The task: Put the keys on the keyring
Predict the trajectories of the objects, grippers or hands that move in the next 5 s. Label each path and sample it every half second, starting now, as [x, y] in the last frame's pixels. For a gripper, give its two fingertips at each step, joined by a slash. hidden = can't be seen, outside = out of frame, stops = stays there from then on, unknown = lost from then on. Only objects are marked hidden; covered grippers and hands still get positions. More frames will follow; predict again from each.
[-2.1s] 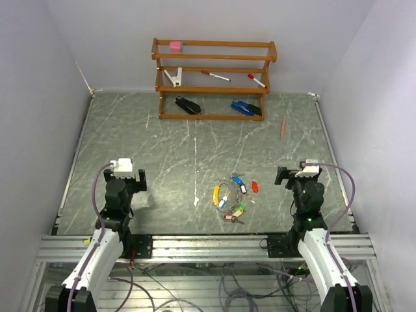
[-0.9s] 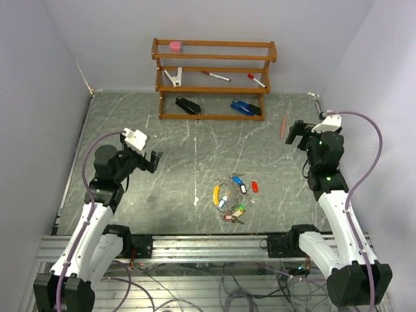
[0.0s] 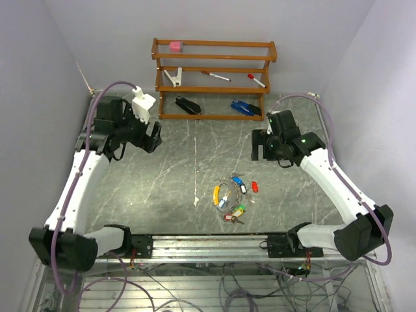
large keyring with yellow grip: [228, 196] [228, 196] [228, 196] [228, 196] [228, 196] [228, 197] [228, 197] [227, 196] [224, 189] [212, 167] [203, 162]
key with blue tag: [237, 180] [237, 180] [237, 180] [237, 180] [237, 180] [237, 180] [237, 180] [236, 181] [230, 183] [215, 185] [214, 184]
key with blue and white tag: [223, 202] [223, 202] [223, 202] [223, 202] [223, 202] [223, 202] [223, 202] [222, 203] [220, 203] [215, 196] [214, 195]
key with yellow tag: [238, 214] [238, 214] [238, 214] [238, 214] [238, 214] [238, 214] [238, 214] [238, 214] [237, 208] [227, 173] [229, 170]
robot's left gripper: [144, 129]/[161, 141] [146, 143]/[164, 154] [149, 155]/[165, 166] [152, 156]/[168, 165] [153, 155]/[168, 164] [152, 154]/[168, 164] [152, 154]/[168, 164] [152, 154]/[168, 164] [152, 152]/[168, 162] [159, 133]/[175, 143] [161, 142]/[176, 151]
robot's right gripper: [252, 156]/[273, 155] [228, 173]/[242, 169] [217, 172]/[224, 167] [218, 179]/[224, 175] [219, 181]/[223, 178] [219, 180]/[222, 178] [220, 180]/[223, 178] [220, 180]/[221, 180] [219, 168]/[220, 168] [205, 146]/[205, 145] [205, 149]/[206, 148]

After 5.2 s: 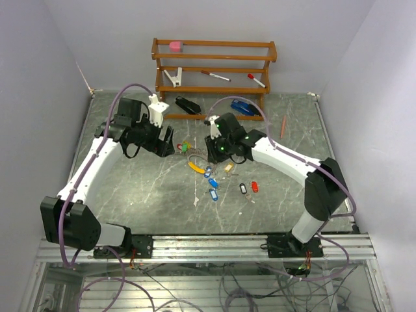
large keyring with yellow grip: [200, 161] [200, 161] [200, 161] [200, 161] [200, 160] [201, 159] [201, 159] [201, 158] [200, 158] [199, 158] [200, 150]
robot's left gripper: [159, 143]/[174, 151] [157, 146]/[173, 155] [156, 146]/[172, 155] [156, 146]/[172, 155] [155, 146]/[171, 155] [155, 146]/[171, 155] [155, 146]/[171, 155] [155, 146]/[171, 155] [154, 146]/[170, 155] [154, 146]/[170, 155] [155, 126]/[171, 137]
robot's right gripper: [208, 160]/[212, 158] [212, 173]/[220, 169] [216, 172]/[222, 169] [219, 174]/[224, 170] [215, 174]/[221, 170] [215, 170]/[217, 169] [215, 164]/[217, 162] [216, 163]/[219, 161] [216, 162]/[218, 161] [215, 163]/[215, 162] [207, 145]/[208, 145]

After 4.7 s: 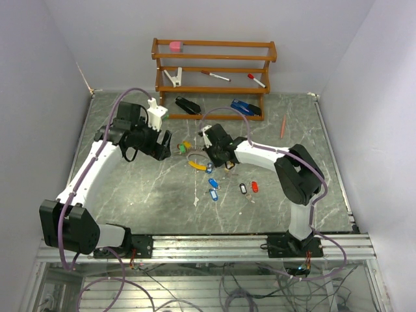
large keyring with yellow grip: [198, 158] [201, 145] [191, 149] [190, 148] [189, 148] [185, 149] [186, 147] stops
robot's left gripper: [154, 145]/[170, 154] [157, 121]/[174, 132] [172, 124]/[187, 134] [181, 127]/[194, 138] [187, 129]/[197, 142] [188, 131]/[196, 142] [189, 133]/[195, 142] [190, 135]/[194, 141] [191, 135]/[193, 140] stops
robot's right gripper: [214, 162]/[215, 162] [201, 130]/[202, 129] [194, 130]/[195, 130] [187, 129]/[188, 129] [186, 126]/[187, 125] [187, 130]/[187, 129] [187, 128]/[188, 128] [188, 131]/[188, 130] [190, 132]/[190, 131] stops

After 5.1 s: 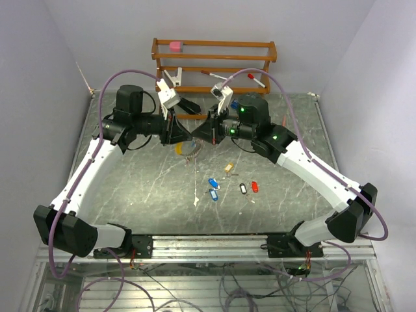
large keyring with yellow grip: [189, 148] [188, 148] [188, 147] [189, 147] [190, 147] [191, 148] [190, 150] [186, 156] [169, 154] stops
robot's left gripper: [192, 136]/[192, 137] [192, 135]/[193, 137] [193, 136]/[193, 136] [193, 137]/[193, 139] [193, 139]/[193, 140] [193, 138]/[193, 138] [191, 144]/[191, 144] [189, 151]/[189, 151] [176, 153]/[176, 153] [175, 151]/[175, 151] [178, 151]/[178, 151]
robot's right gripper: [192, 133]/[192, 133] [191, 132]/[191, 132] [190, 130]/[190, 130] [188, 131]/[188, 131] [187, 132]/[188, 131] [188, 130]/[189, 129] [190, 128]/[194, 125] [202, 123]/[216, 115] [229, 154]/[241, 153] [234, 174]/[243, 173] [235, 177]/[244, 177]

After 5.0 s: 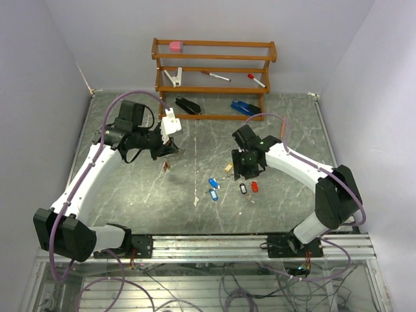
robot's right gripper: [236, 178]/[245, 178] [241, 187]/[248, 187] [242, 192]/[248, 191] [242, 192]/[246, 192] [245, 190]/[245, 190] [243, 189]/[248, 189] [244, 196]/[249, 195] [244, 195]/[247, 195] [244, 194]/[246, 194] stops

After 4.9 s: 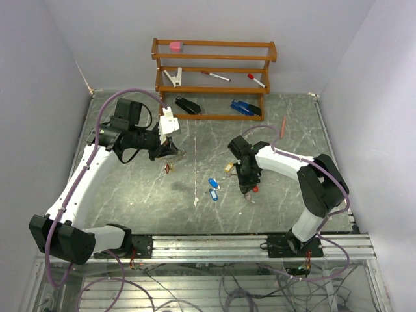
large keyring with yellow grip: [172, 155] [172, 155] [172, 155] [174, 153] [178, 145] [179, 143] stops
key with black tag: [246, 192] [246, 192] [246, 193] [240, 180] [219, 141] [198, 146] [190, 148] [186, 146] [186, 147] [187, 147] [189, 148]
robot's left gripper: [178, 152]/[178, 152] [178, 152]/[178, 152] [178, 152]/[178, 152] [178, 150]/[178, 150] [182, 144]/[182, 144] [183, 144]/[183, 144] [183, 142]/[183, 142] stops
robot's right gripper: [244, 191]/[246, 191] [244, 191]/[246, 191] [244, 192]/[245, 192] [242, 181]/[242, 181] [220, 132]/[221, 132] [190, 144]/[190, 144] [186, 147]/[186, 146] [185, 138]/[186, 138] [187, 139]/[187, 139] [188, 139]/[189, 139] [192, 142]/[192, 141]

